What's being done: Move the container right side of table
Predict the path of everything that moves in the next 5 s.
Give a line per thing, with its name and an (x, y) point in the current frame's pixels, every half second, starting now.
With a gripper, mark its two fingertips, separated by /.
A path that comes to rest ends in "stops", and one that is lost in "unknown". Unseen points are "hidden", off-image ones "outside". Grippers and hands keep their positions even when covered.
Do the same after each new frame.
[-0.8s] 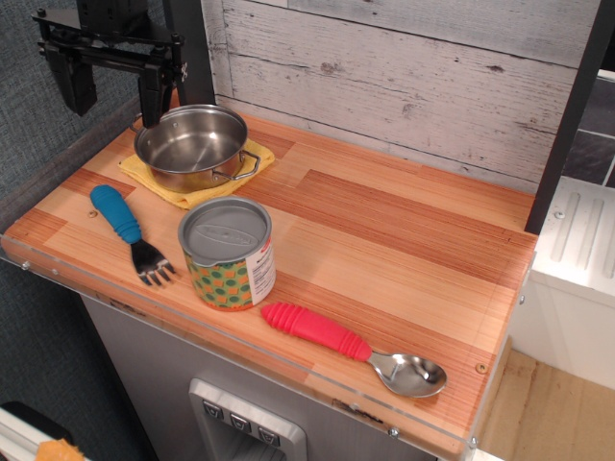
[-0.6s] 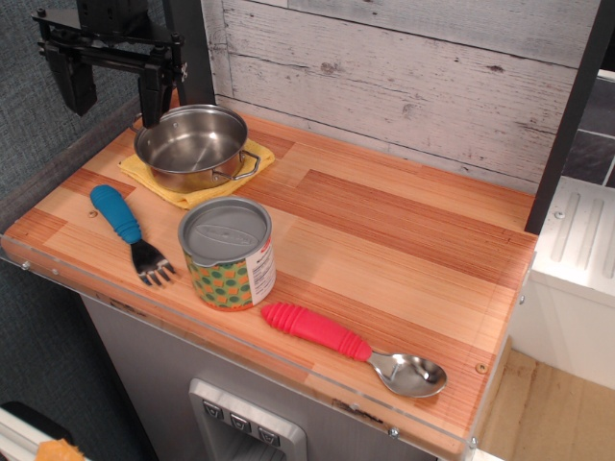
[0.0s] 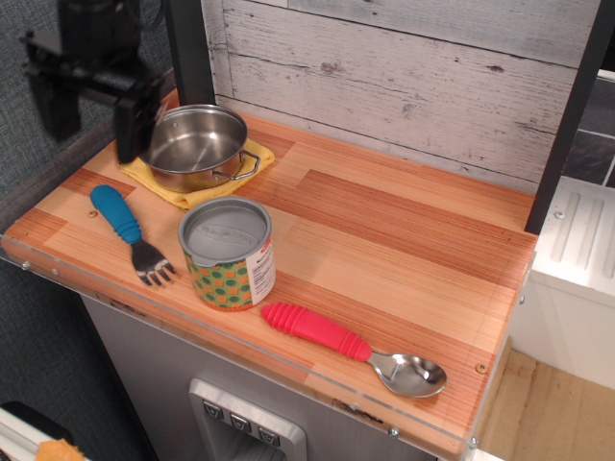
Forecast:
green and orange patterned can: (229, 254) (229, 254) (229, 254) (233, 250) (271, 235) (316, 219) (360, 205) (402, 198) (445, 190) stops
black robot gripper: (64, 137)/(129, 160) (60, 201)/(106, 237) (106, 238)/(138, 284) (151, 243)/(175, 291) (201, 224)/(223, 270) (254, 204)/(277, 248) (302, 190)/(325, 233) (341, 186)/(365, 229) (380, 181)/(406, 226) (309, 163)/(352, 199) (252, 153)/(304, 182)

